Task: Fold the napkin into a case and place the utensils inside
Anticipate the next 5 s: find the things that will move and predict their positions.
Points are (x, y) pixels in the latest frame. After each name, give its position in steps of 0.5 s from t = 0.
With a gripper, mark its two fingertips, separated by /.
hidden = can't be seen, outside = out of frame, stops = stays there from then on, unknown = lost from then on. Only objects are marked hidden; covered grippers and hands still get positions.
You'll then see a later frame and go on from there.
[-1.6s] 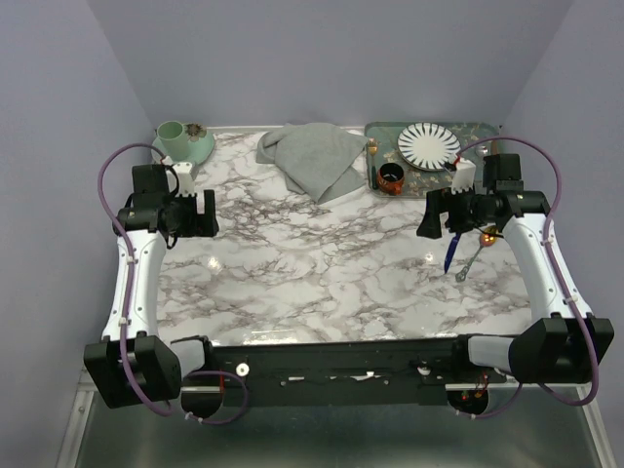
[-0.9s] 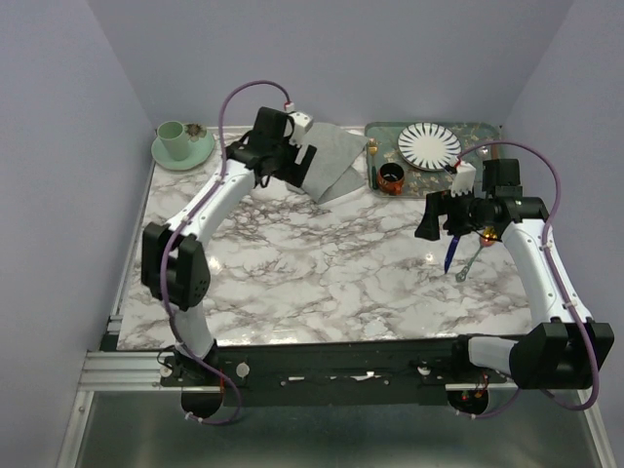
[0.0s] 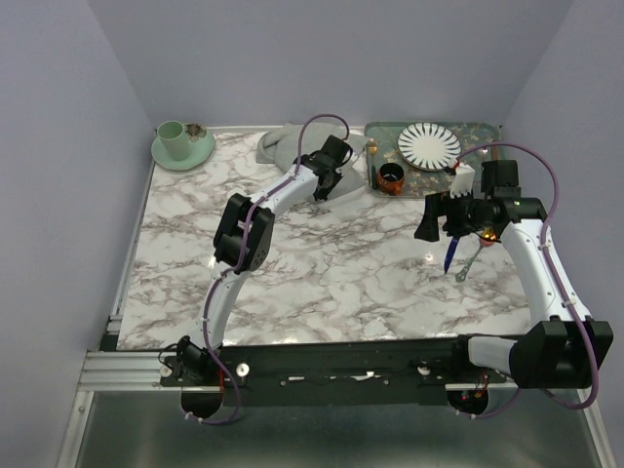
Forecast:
gray cloth napkin: (314, 160) (293, 204) (273, 248) (271, 253) (272, 252) (277, 253) (282, 254) (283, 256) (273, 260) (270, 260) (272, 249)
robot's left gripper: (314, 192)/(316, 193) (301, 222)/(301, 222) (202, 247)/(219, 258) (263, 291)/(264, 315) (283, 295)/(281, 311) (293, 293)/(292, 296) (362, 276)/(362, 276) (248, 208)/(248, 208) (206, 240)/(206, 240) (204, 233)/(204, 233) (202, 226)/(202, 226)
robot's right gripper: (417, 234)/(442, 229) (417, 233)/(442, 227) (412, 234)/(434, 227) (408, 236)/(429, 231) (407, 240)/(427, 235) (407, 241)/(427, 236) (409, 228)/(430, 222) (409, 222)/(429, 215) (355, 232)/(371, 222) (316, 257)/(330, 244) (321, 267)/(321, 267)

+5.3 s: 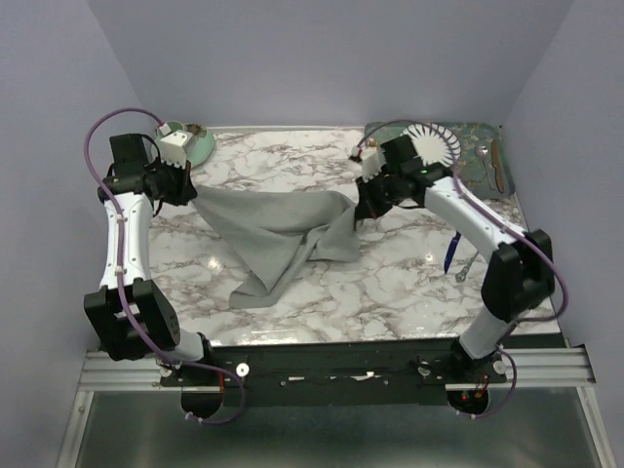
gray cloth napkin: (279, 236) (303, 260) (309, 280) (311, 287) (311, 286) (315, 278) (308, 280) stops
robot's left gripper: (196, 192)/(196, 192) (192, 244)/(192, 244) (201, 288)/(201, 288) (205, 282)/(205, 282) (206, 278)/(206, 278) (213, 264)/(213, 264) (220, 248)/(220, 248) stops
robot's right gripper: (357, 217)/(357, 217) (400, 290)/(400, 289) (373, 272)/(379, 256) (339, 250)/(350, 243) (338, 258)/(342, 256) (354, 229)/(354, 229) (337, 301)/(340, 287) (325, 276)/(329, 259) (324, 289)/(326, 279) (322, 294)/(326, 281) (326, 289)/(327, 286)

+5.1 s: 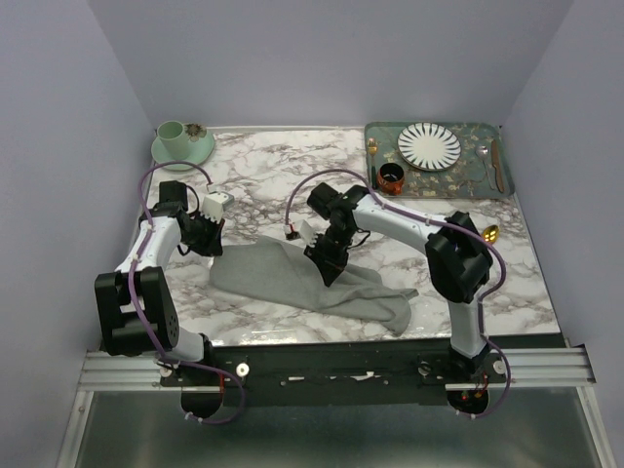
gray cloth napkin: (308, 281) (308, 281) (308, 281) (308, 281) (308, 281) (315, 267) (303, 205) (302, 204) (299, 237) (291, 245) (295, 241)
robot's left gripper: (222, 252)/(222, 252) (223, 249)/(223, 249) (225, 251)/(225, 251) (225, 250)/(225, 250) (225, 250)/(225, 250) (221, 225)/(221, 225) (198, 146)/(198, 146) (172, 170)/(172, 170) (150, 142)/(150, 142) (196, 153)/(196, 153) (216, 169)/(216, 169)
robot's right gripper: (326, 285)/(326, 285) (329, 283)/(329, 283) (326, 293)/(327, 287) (321, 298)/(324, 290) (324, 295)/(324, 295) (344, 236)/(344, 236) (408, 130)/(408, 130) (450, 135)/(450, 135) (452, 121)/(452, 121) (381, 142)/(381, 142) (364, 159)/(364, 159)

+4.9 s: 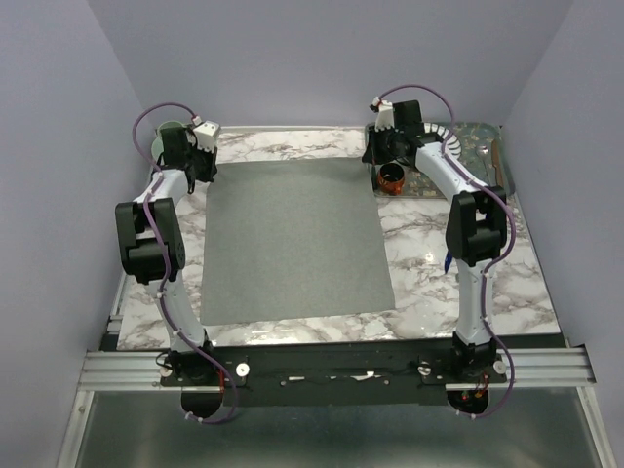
gray cloth napkin: (295, 241) (295, 243) (296, 266) (296, 271) (296, 272) (295, 262) (294, 253) (293, 257) stops
robot's left gripper: (215, 169)/(215, 169) (215, 184)/(215, 184) (210, 269)/(210, 269) (210, 275)/(210, 275) (207, 299)/(207, 299) (209, 292)/(209, 292) (207, 273)/(207, 273) (203, 278)/(203, 278) (203, 288)/(203, 288) (201, 282)/(201, 282) (199, 276)/(199, 276)
robot's right gripper: (363, 159)/(363, 159) (371, 164)/(371, 164) (385, 233)/(385, 233) (391, 247)/(391, 247) (389, 276)/(389, 276) (387, 274)/(387, 274) (385, 253)/(385, 253) (390, 266)/(390, 266) (383, 281)/(383, 281) (381, 276)/(381, 276) (377, 280)/(377, 280)

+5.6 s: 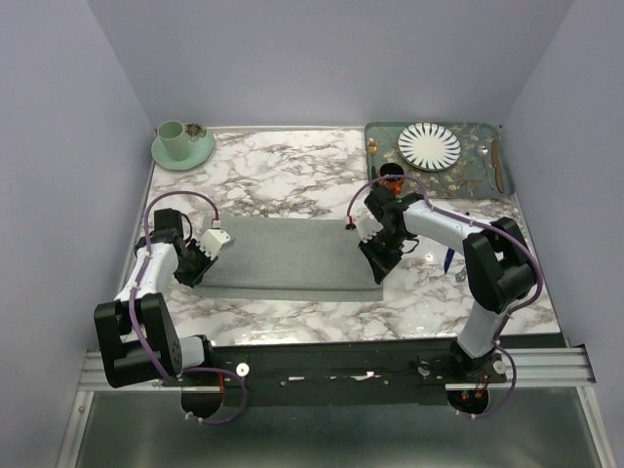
gray cloth napkin: (290, 259) (290, 259) (290, 259) (290, 259) (290, 259) (290, 259) (290, 258) (291, 258) (298, 267) (297, 282) (297, 281)
robot's left gripper: (200, 280)/(200, 280) (194, 275)/(205, 288) (199, 270)/(210, 278) (197, 264)/(217, 277) (203, 166)/(231, 183) (271, 233)/(289, 227) (282, 217)/(293, 205) (249, 213)/(256, 199) (242, 237)/(251, 222) (247, 238)/(258, 226) (247, 238)/(256, 223)
robot's right gripper: (378, 281)/(378, 281) (373, 292)/(383, 283) (362, 277)/(372, 268) (362, 278)/(376, 267) (322, 154)/(342, 134) (294, 222)/(306, 226) (293, 221)/(304, 230) (300, 219)/(310, 229) (302, 227)/(312, 236) (297, 238)/(308, 246) (306, 237)/(316, 249)

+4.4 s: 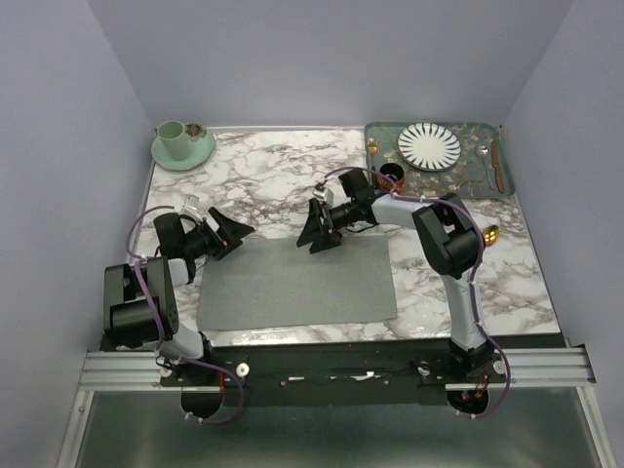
robot's left gripper: (242, 240)/(253, 227) (248, 238)/(257, 223) (243, 237)/(251, 222) (238, 237)/(247, 221) (253, 230)/(263, 217) (288, 235)/(298, 221) (244, 230)/(252, 215) (222, 231)/(230, 218) (249, 239)/(258, 226) (247, 239)/(256, 224) (239, 237)/(247, 222)
robot's right gripper: (299, 244)/(310, 251) (298, 238)/(309, 250) (328, 235)/(338, 246) (352, 234)/(362, 246) (350, 233)/(361, 246) (344, 235)/(358, 246) (345, 234)/(361, 245) (344, 232)/(359, 242) (292, 229)/(301, 237) (286, 240)/(297, 252) (311, 236)/(320, 247)

